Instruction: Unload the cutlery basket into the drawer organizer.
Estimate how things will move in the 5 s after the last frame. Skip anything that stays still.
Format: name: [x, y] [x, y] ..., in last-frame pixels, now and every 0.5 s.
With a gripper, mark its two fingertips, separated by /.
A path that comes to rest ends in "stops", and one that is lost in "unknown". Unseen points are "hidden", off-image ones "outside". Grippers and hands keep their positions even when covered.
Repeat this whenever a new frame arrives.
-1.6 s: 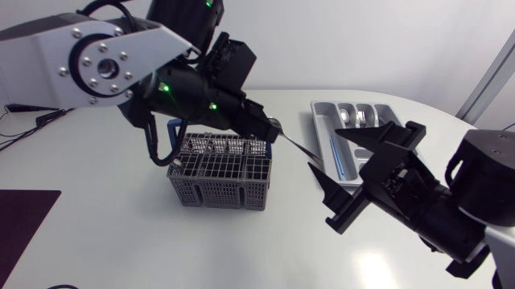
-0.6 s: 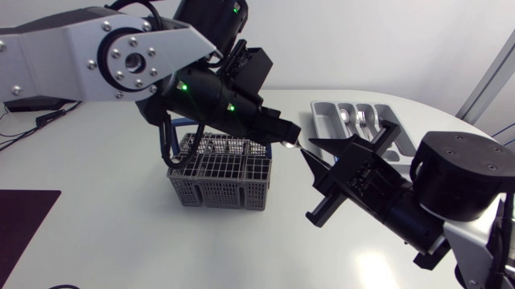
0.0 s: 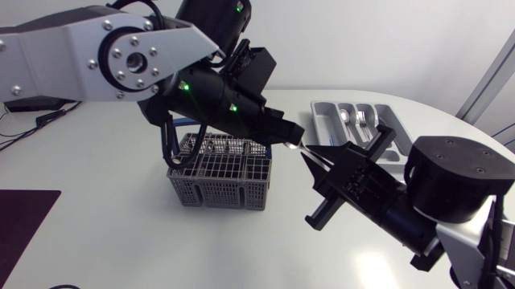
small metal spoon: [312, 153] [315, 158] [318, 162] [321, 166] [360, 177] [383, 170] [388, 166] [387, 173] stops
robot's left gripper: [287, 146]/[287, 146] [287, 147]/[287, 147] [286, 146]/[288, 147] [237, 100]/[267, 110] [185, 123]/[196, 161] [170, 134]/[170, 174] [159, 132]/[157, 171] [163, 142]/[158, 178] [165, 155]/[161, 175] [167, 156]/[165, 166] [171, 162]/[169, 169]
robot's right gripper: [301, 154]/[306, 148] [302, 152]/[304, 149] [303, 151]/[303, 151] [313, 166]/[313, 165] [353, 184]/[353, 183] [376, 172]/[376, 172] [382, 171]/[382, 171] [385, 178]/[387, 160] [380, 184]/[385, 154] [371, 192]/[376, 160] [367, 191]/[373, 158]

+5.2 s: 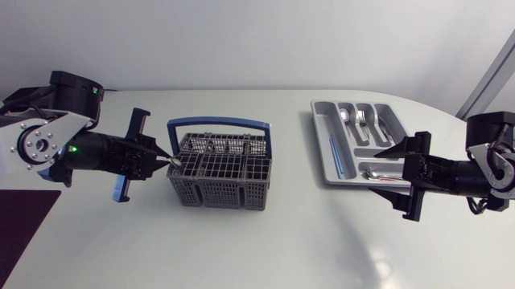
light green plastic spoon: [182, 173] [182, 172] [180, 170] [174, 163] [165, 153] [154, 139] [169, 119] [223, 130] [276, 141] [293, 149] [293, 151]
robot's left gripper: [171, 163]/[170, 168] [171, 164]/[171, 166] [170, 160]/[169, 160] [161, 150]/[161, 151] [149, 142]/[149, 142] [136, 134]/[136, 134] [150, 90]/[150, 90] [232, 121]/[232, 121] [253, 132]/[253, 132] [263, 141]/[263, 141] [263, 143]/[263, 143]
robot's right gripper: [367, 191]/[373, 158] [365, 191]/[372, 158] [365, 191]/[371, 157] [366, 194]/[372, 159] [369, 197]/[376, 160] [369, 202]/[377, 164] [347, 181]/[363, 141] [291, 166]/[318, 127] [276, 163]/[295, 137] [277, 156]/[286, 142] [281, 150]/[285, 145]

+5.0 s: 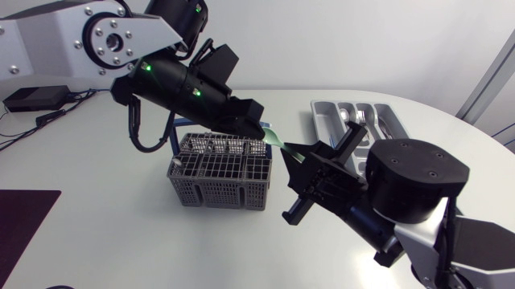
light green plastic spoon: [293, 151] [294, 151] [335, 158] [360, 161] [381, 163] [389, 165] [394, 166] [400, 167] [392, 170] [390, 170] [390, 174]
small metal spoon: [185, 174] [185, 174] [185, 174] [185, 174] [185, 174] [186, 174] [186, 173] [187, 173] [185, 162] [182, 154] [182, 147]
robot's left gripper: [263, 143]/[263, 143] [261, 143]/[269, 144] [198, 78]/[221, 86] [172, 132]/[172, 171] [173, 148]/[165, 181] [177, 157]/[174, 168] [179, 162]/[178, 166] [179, 163]/[179, 164] [176, 149]/[176, 149] [174, 139]/[174, 140] [163, 137]/[163, 137]
robot's right gripper: [281, 150]/[285, 145] [282, 149]/[284, 146] [318, 157]/[320, 154] [356, 177]/[357, 175] [377, 165]/[377, 164] [384, 166]/[385, 164] [393, 165]/[394, 163] [395, 170]/[396, 169] [386, 174]/[386, 172] [387, 177]/[389, 163] [390, 179]/[398, 151]

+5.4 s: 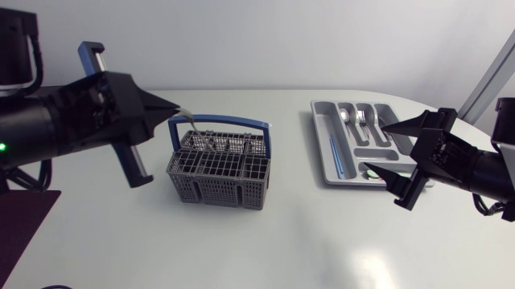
small metal spoon: [196, 129] [261, 138] [270, 142] [280, 146] [290, 150] [314, 153] [337, 155] [361, 158] [381, 169] [390, 166] [385, 174]
robot's left gripper: [182, 118]/[182, 118] [240, 127]/[240, 127] [260, 140]/[260, 140] [265, 141]/[265, 141] [266, 142]/[266, 142] [266, 143]/[266, 143] [242, 122]/[270, 124] [188, 75]/[221, 82] [162, 97]/[192, 114] [144, 108]/[173, 127] [139, 106]/[169, 127]
robot's right gripper: [362, 166]/[380, 130] [304, 167]/[331, 130] [279, 160]/[302, 133] [279, 149]/[289, 137] [281, 149]/[285, 144] [285, 147]/[285, 146] [287, 153]/[287, 153] [355, 158]/[355, 158] [376, 171]/[376, 171] [385, 169]/[385, 168] [382, 176]/[384, 169]

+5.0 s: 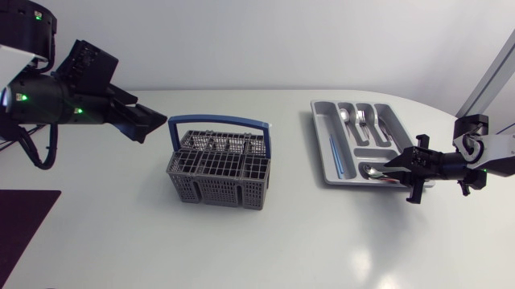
robot's left gripper: [139, 106]/[169, 127] [125, 114]/[156, 136] [130, 137]/[158, 157] [142, 157]/[165, 173] [150, 158]/[173, 176] [151, 161]/[174, 179] [142, 157]/[166, 175] [119, 147]/[148, 165] [104, 148]/[136, 162] [88, 149]/[125, 161] [63, 148]/[107, 159]
robot's right gripper: [382, 176]/[384, 169] [359, 171]/[366, 142] [285, 189]/[287, 177] [257, 203]/[258, 199] [266, 187]/[267, 184] [266, 186]/[267, 183] [275, 192]/[276, 189] [332, 160]/[347, 140] [381, 154]/[425, 129] [413, 156]/[465, 142] [426, 157]/[484, 147]

